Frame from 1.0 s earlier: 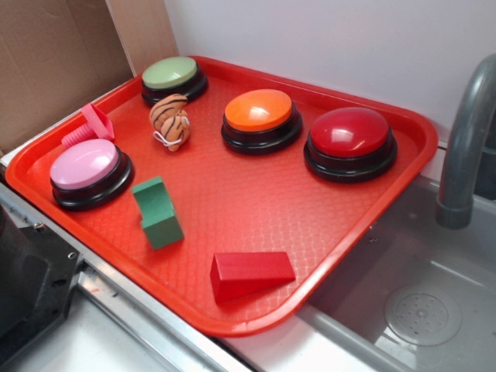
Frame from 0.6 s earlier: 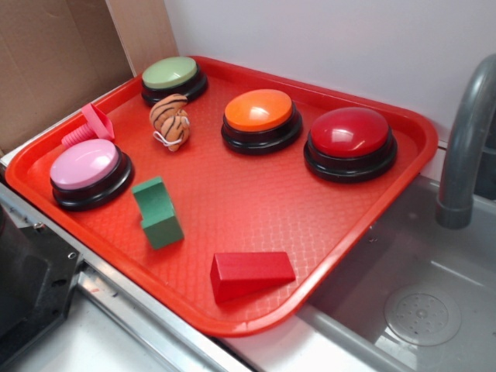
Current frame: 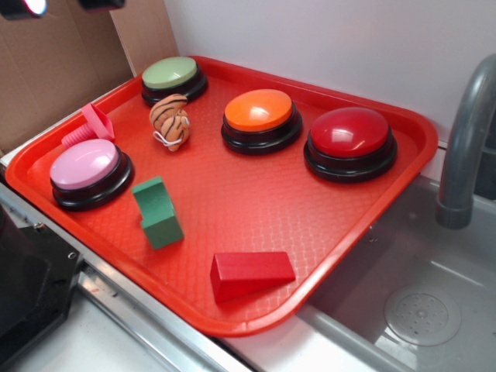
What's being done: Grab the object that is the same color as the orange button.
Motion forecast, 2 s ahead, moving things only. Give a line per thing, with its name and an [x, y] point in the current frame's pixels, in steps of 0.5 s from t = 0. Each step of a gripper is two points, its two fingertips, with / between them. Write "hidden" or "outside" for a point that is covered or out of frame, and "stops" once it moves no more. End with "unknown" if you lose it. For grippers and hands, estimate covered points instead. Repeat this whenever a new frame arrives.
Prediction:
robot's right gripper: [48, 22]/[110, 15] [100, 75]/[160, 63] [130, 117]/[185, 108] [152, 126]/[203, 118] [155, 130]/[189, 125]

